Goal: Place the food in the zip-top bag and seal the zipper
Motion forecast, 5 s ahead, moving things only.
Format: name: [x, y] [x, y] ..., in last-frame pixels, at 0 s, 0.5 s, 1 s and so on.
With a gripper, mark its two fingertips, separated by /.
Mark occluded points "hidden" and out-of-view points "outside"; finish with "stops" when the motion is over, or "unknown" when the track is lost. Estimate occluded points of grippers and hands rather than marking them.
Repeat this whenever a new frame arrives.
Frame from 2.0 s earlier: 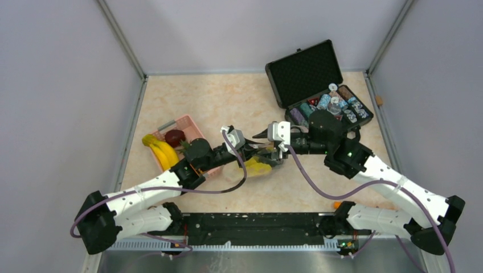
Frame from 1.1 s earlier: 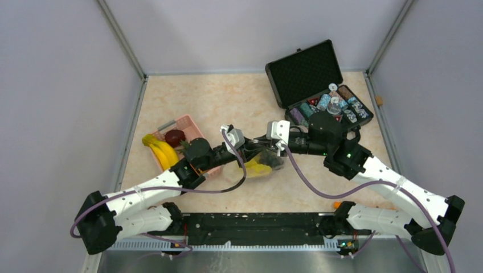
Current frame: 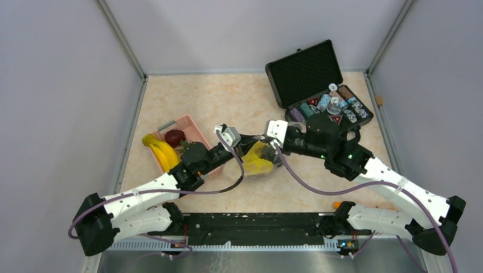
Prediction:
clear zip-top bag with toy food: [256, 158] [261, 156] [264, 155] [263, 151] [260, 152] [257, 158] [254, 164] stops
robot's left gripper: [260, 136]/[260, 136] [262, 135]/[269, 148] [276, 141]/[276, 142] [265, 136]/[265, 136] [264, 140]/[265, 141] [258, 132]/[266, 145] [264, 143]/[265, 146] [265, 147]/[265, 147] [264, 147]/[264, 147] [262, 144]/[262, 144] [268, 141]/[270, 149]

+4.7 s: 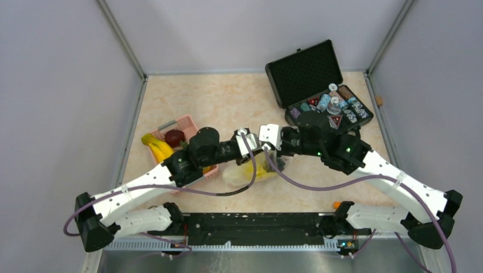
clear zip-top bag with toy food: [255, 164] [254, 163] [253, 162] [253, 161] [253, 160] [254, 157] [256, 154] [259, 150] [258, 153] [256, 159] [258, 159]
robot's left gripper: [263, 141]/[266, 150] [270, 142]/[272, 150] [272, 144]/[272, 144] [266, 138]/[266, 138] [264, 137]/[264, 137] [259, 135]/[266, 149] [268, 152]/[268, 154] [258, 139]/[258, 139] [259, 140]/[259, 140] [262, 145]/[262, 145] [261, 154]/[261, 154]
robot's right gripper: [267, 142]/[267, 141] [266, 143]/[266, 143] [266, 141]/[266, 141] [267, 141]/[267, 141] [269, 138]/[269, 137] [267, 147]/[267, 146] [265, 143]/[265, 143] [259, 154]/[268, 128] [272, 130]/[288, 136] [266, 124]/[273, 142] [273, 132]/[277, 138]

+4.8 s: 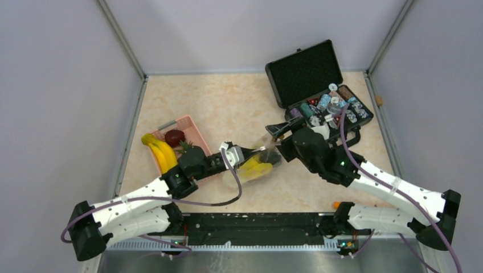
clear zip-top bag with toy food: [257, 161] [262, 154] [267, 148] [266, 158] [262, 175] [264, 176] [266, 178] [264, 175] [261, 172] stops
robot's left gripper: [260, 151]/[260, 151] [265, 160]/[265, 160] [250, 144]/[259, 170] [231, 130]/[245, 157] [247, 133]/[253, 164] [262, 138]/[264, 160] [263, 151]/[263, 151] [253, 148]/[253, 148] [249, 150]/[249, 150] stops
robot's right gripper: [268, 127]/[275, 141] [277, 135]/[277, 135] [272, 129]/[272, 129] [264, 132]/[264, 132] [266, 150]/[266, 150] [269, 154]/[269, 154] [268, 157]/[268, 143] [284, 150]/[296, 128] [287, 148]/[296, 132] [285, 148]/[286, 143] [284, 145]/[284, 145]

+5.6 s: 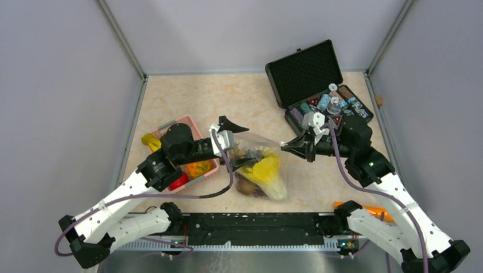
robot's left gripper: [251, 131]/[257, 157] [281, 140]/[281, 160] [290, 145]/[290, 153] [290, 141]/[290, 153] [289, 143]/[289, 153] [290, 147]/[290, 149] [286, 147]/[286, 147] stops
robot's right gripper: [281, 147]/[281, 147] [283, 146]/[283, 146] [285, 148]/[285, 148] [286, 149]/[286, 149] [285, 149]/[285, 149] [286, 149]/[286, 149] [287, 148]/[287, 148] [285, 154]/[289, 140] [277, 156]/[282, 143] [276, 145]/[276, 145] [280, 146]/[280, 145]

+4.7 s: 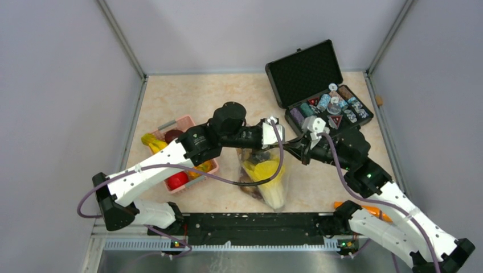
clear zip-top bag with toy food: [263, 172] [264, 172] [264, 172] [267, 168] stops
robot's left gripper: [285, 144]/[285, 144] [284, 145]/[284, 145] [284, 147]/[284, 147] [281, 146]/[281, 146] [281, 140]/[281, 140] [283, 138]/[283, 138] [278, 141]/[278, 141] [276, 145]/[276, 145] [276, 149]/[276, 149] [276, 149]/[276, 149] [275, 153]/[275, 153]
robot's right gripper: [280, 145]/[280, 145] [273, 153]/[279, 140] [275, 145]/[275, 145] [276, 142]/[276, 142] [282, 137]/[282, 137] [283, 140]/[283, 140] [281, 144]/[285, 139] [278, 149]/[280, 145] [276, 152]/[277, 150] [276, 151]/[276, 151] [274, 156]/[275, 153]

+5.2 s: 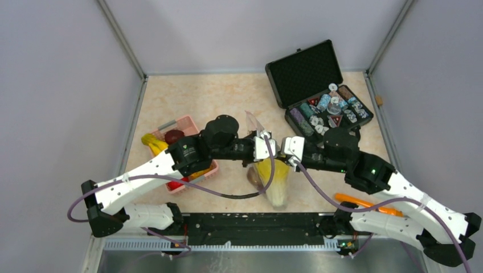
robot's left gripper: [275, 154]/[275, 154] [273, 154]/[273, 154] [272, 155]/[272, 155] [271, 155]/[271, 155] [270, 156]/[270, 156] [270, 157]/[270, 157] [269, 153]/[269, 153] [268, 148]/[268, 148] [270, 141]/[270, 141] [265, 141]/[265, 141] [267, 147]/[267, 147]
robot's right gripper: [274, 156]/[274, 154] [277, 156]/[279, 148] [270, 156]/[271, 151] [270, 154]/[270, 151] [270, 158]/[271, 152] [270, 154]/[271, 150] [269, 152]/[269, 152] [268, 146]/[268, 146] [273, 141]/[273, 141] [272, 142]/[274, 138] [269, 149]/[275, 136]

